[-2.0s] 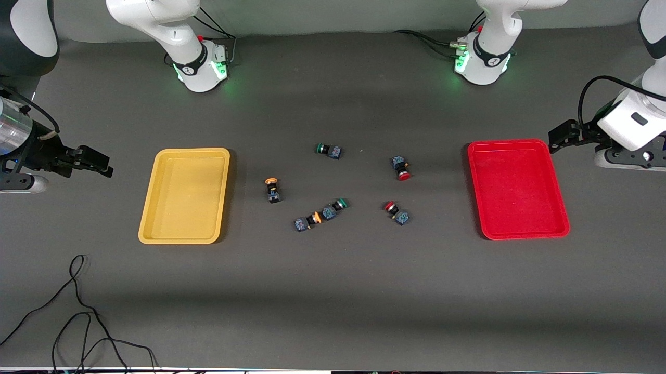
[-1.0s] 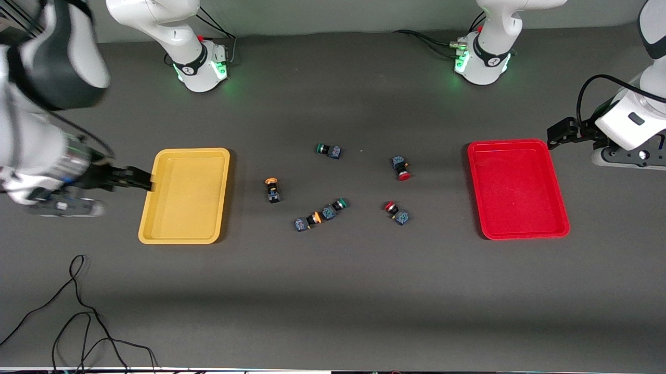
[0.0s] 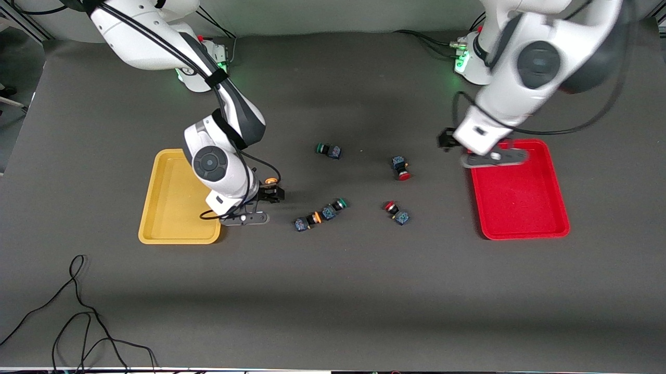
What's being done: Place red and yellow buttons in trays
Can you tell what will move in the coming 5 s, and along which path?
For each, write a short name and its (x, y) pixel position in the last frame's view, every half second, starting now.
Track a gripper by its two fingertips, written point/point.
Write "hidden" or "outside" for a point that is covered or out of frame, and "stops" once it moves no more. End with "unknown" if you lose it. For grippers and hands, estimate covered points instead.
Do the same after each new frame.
yellow-capped push button: (273, 190) (273, 190) (273, 190) (251, 188) (223, 186) (211, 183) (202, 181) hidden (202, 181) stops
yellow-capped push button: (307, 221) (307, 221) (307, 221) (307, 221) (307, 221) (307, 221) (307, 221) (307, 221) (307, 221) (307, 221) (283, 219)
red-capped push button: (401, 167) (401, 167) (401, 167) (401, 167) hidden hidden hidden (509, 180) (504, 183) (501, 187) (501, 188)
left gripper: (281, 198)/(280, 190) (281, 197)/(281, 187) (279, 197)/(279, 187) (257, 196)/(257, 186) (232, 195)/(231, 186) (221, 197)/(219, 188) (227, 208)/(227, 199) (272, 238)/(275, 230) (295, 244)/(297, 233) (303, 237)/(299, 223) (284, 230)/(278, 216)
right gripper: (439, 137)/(442, 148) (392, 138)/(397, 148) (388, 156)/(397, 165) (389, 165)/(399, 172) (401, 164)/(411, 171) (423, 160)/(431, 170) (450, 161)/(457, 171) (489, 169)/(492, 181) (498, 176)/(500, 188) (497, 180)/(500, 192) (475, 187)/(479, 198)

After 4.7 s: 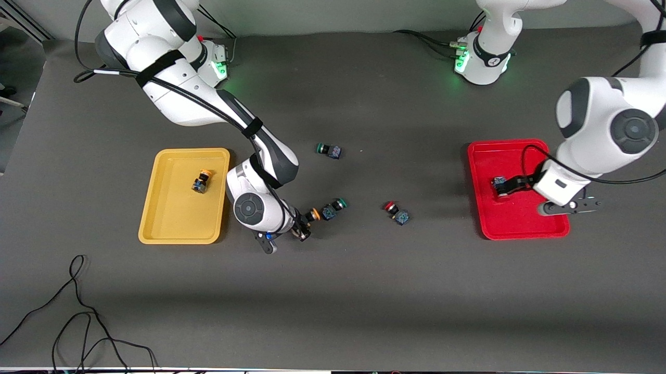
yellow-capped push button: (307, 221) (264, 217) (222, 212) (179, 207) (182, 209) (187, 212) stops
red-capped push button: (396, 213) (395, 213) (394, 214) (393, 214) (400, 214) (419, 211) (509, 192) (571, 190) (542, 189) (529, 189) (529, 189)
left gripper: (307, 234)/(300, 218) (266, 228)/(261, 214) (225, 222)/(223, 209) (184, 216)/(184, 205) (153, 196)/(153, 184) (127, 177)/(127, 164) (131, 166)/(131, 152) (134, 164)/(134, 150) (140, 160)/(140, 145) (146, 155)/(146, 140) (145, 155)/(145, 140)
right gripper: (496, 182)/(499, 193) (459, 191)/(464, 202) (422, 201)/(428, 211) (385, 210)/(392, 220) (391, 210)/(397, 219) (410, 205)/(417, 215) (499, 181)/(504, 195) (561, 180)/(563, 195) (535, 180)/(537, 194) (546, 176)/(548, 187) (562, 161)/(563, 173)

